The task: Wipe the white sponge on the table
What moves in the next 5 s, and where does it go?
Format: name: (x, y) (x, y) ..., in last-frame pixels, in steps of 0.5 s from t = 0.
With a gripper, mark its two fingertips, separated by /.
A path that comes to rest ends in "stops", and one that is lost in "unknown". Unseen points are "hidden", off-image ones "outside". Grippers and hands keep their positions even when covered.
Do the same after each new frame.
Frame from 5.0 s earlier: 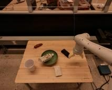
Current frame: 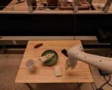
robot's right gripper: (72, 68)/(65, 69) (72, 70)/(65, 71) (71, 71)/(63, 71) (73, 70)/(61, 71) (67, 63)/(55, 65) (64, 65)/(52, 68) (63, 67)/(52, 70) (62, 67)/(52, 70) (61, 68)/(52, 71) (60, 68)/(55, 70) (60, 68)/(54, 70)

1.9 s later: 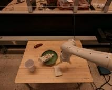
white sponge: (58, 71) (58, 71) (58, 71) (58, 71) (58, 71) (58, 71) (58, 71) (58, 70) (58, 70) (58, 69) (58, 68)
robot's right gripper: (68, 63)/(57, 65) (64, 64)/(53, 67) (63, 67)/(52, 70) (63, 67)/(52, 70) (62, 68)/(51, 71) (60, 68)/(55, 70) (60, 68)/(54, 70) (60, 68)/(55, 69) (60, 67)/(55, 68) (60, 66)/(55, 67) (60, 65)/(55, 67)

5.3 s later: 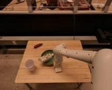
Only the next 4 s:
white sponge: (58, 67) (58, 67) (59, 66) (62, 66) (64, 66) (66, 66) (68, 67) (67, 67) (67, 68)
robot's right gripper: (59, 65)/(55, 66) (58, 66)/(55, 66) (58, 65)/(57, 65) (64, 62)/(63, 62) (67, 63)/(66, 63) (69, 66)/(66, 67) (67, 65)/(63, 66) (69, 65)/(65, 65) (68, 66)/(64, 67)

